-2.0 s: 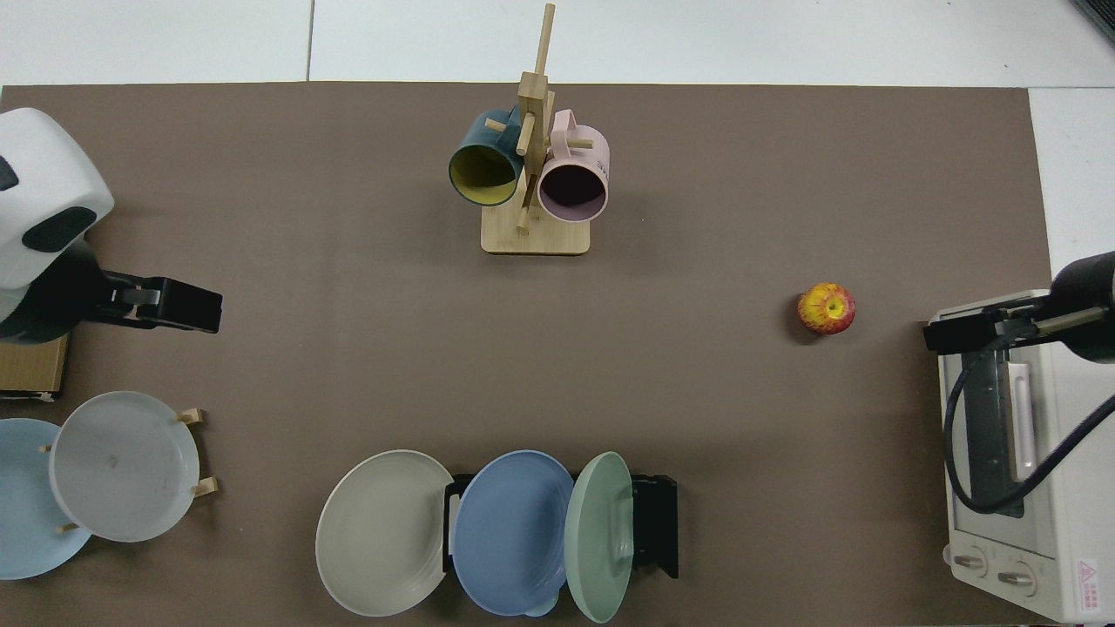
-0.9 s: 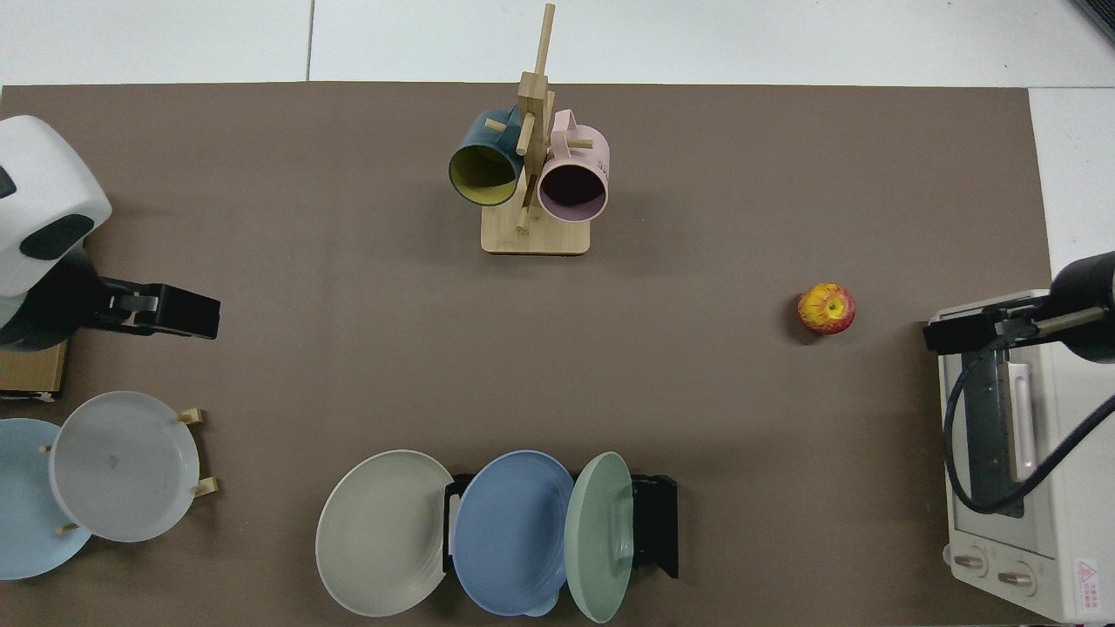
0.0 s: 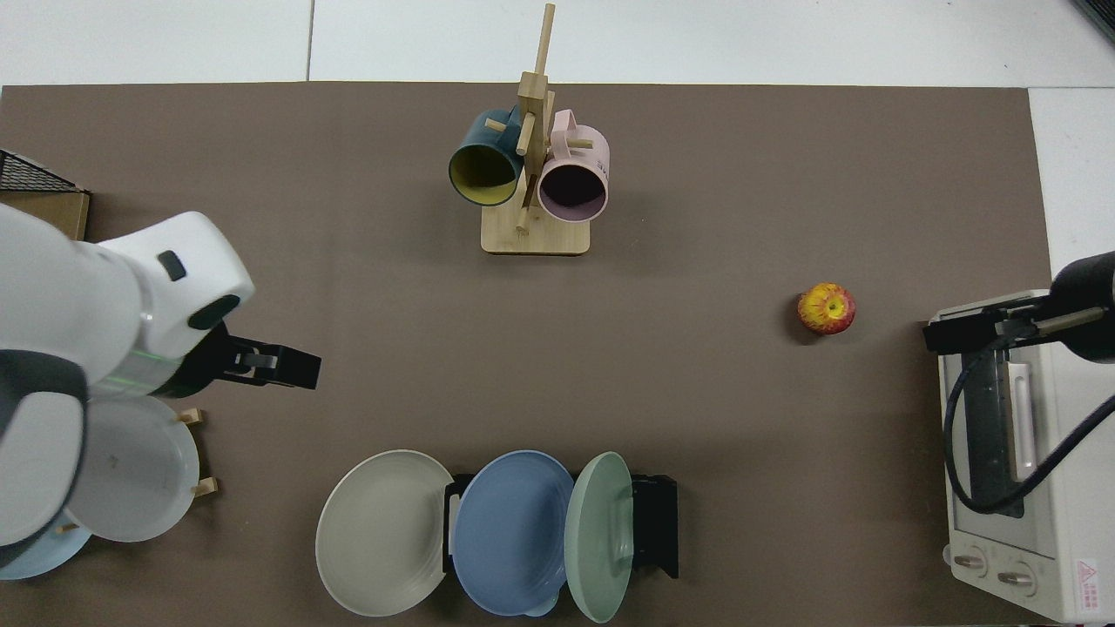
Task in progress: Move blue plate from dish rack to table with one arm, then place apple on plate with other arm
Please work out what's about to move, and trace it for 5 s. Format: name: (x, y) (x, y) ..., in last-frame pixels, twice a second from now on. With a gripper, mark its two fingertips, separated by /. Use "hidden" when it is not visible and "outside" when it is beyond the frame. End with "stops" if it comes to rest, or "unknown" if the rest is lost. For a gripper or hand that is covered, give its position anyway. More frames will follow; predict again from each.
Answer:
blue plate: (516, 533) (516, 533) (516, 533) (516, 533) (512, 526) (481, 456) (468, 375) (476, 342) (500, 336) (518, 338) (542, 349)
left gripper: (319, 362)/(315, 385) (441, 440)/(436, 459) (515, 505)/(510, 524) (510, 510)/(505, 530) (501, 507)/(496, 526) (457, 437)/(454, 456) (428, 356)/(427, 373) (430, 325)/(429, 339) (452, 320)/(450, 334) (472, 322)/(470, 338) (498, 328)/(497, 346)
right gripper: (925, 327)/(929, 350) (925, 327)/(929, 350) (925, 327)/(929, 350) (925, 327)/(929, 350) (925, 327)/(929, 350) (925, 327)/(929, 350) (925, 327)/(929, 350) (925, 327)/(929, 350) (927, 326)/(930, 349) (928, 314)/(931, 338) (895, 286)/(899, 307)

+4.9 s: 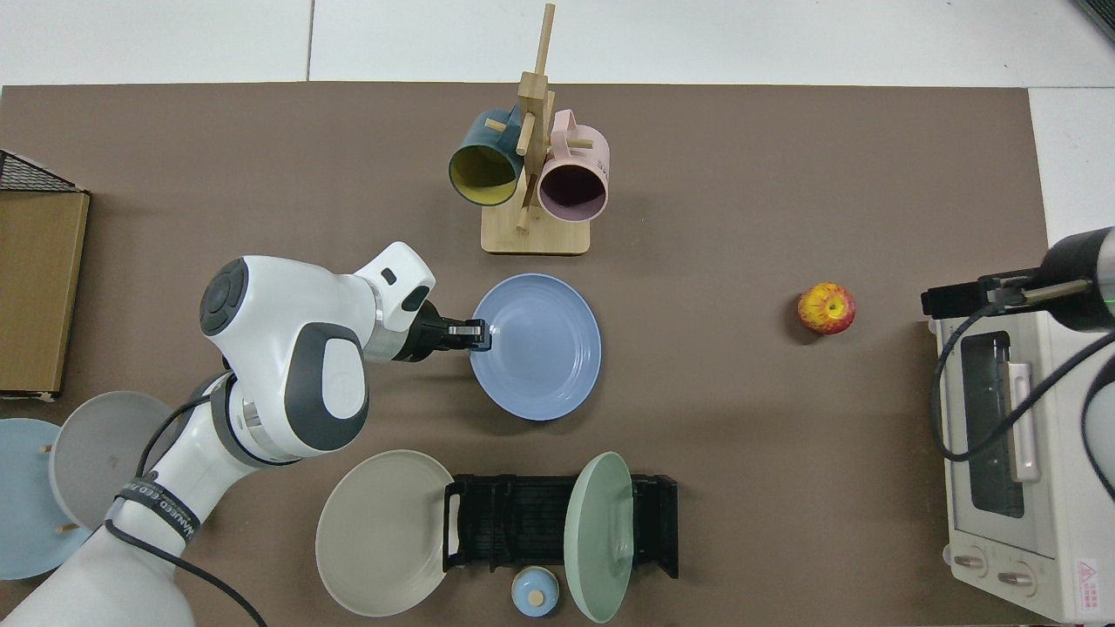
blue plate: (535, 347) (559, 355) stops
red and yellow apple: (826, 308) (826, 308) (826, 308) (826, 308) (826, 308) (812, 297) (747, 290) (632, 326) hidden hidden hidden
left gripper: (490, 327)/(488, 345) (516, 329)/(516, 348) (460, 322)/(457, 343) (401, 322)/(396, 346) (348, 337)/(343, 364) (298, 332)/(293, 360) (267, 310)/(262, 338) stops
right gripper: (922, 294)/(925, 315) (832, 265)/(838, 288) (819, 280)/(829, 310) (808, 291)/(822, 329) (812, 290)/(826, 329) (800, 278)/(814, 318) (735, 271)/(748, 313) (622, 304)/(632, 348) (570, 327)/(575, 373) (558, 336)/(562, 383) (557, 336)/(561, 388)

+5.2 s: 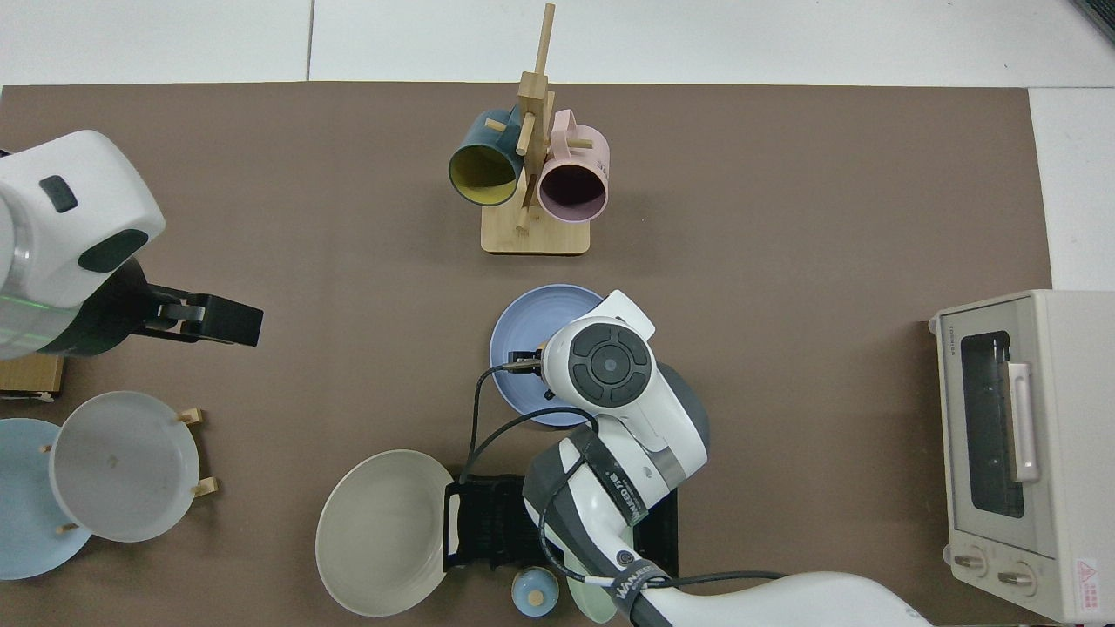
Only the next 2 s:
right gripper: (557, 334)/(561, 390) (546, 320)/(549, 355) (700, 268)/(705, 295) (872, 285)/(876, 311) (922, 294)/(925, 317)

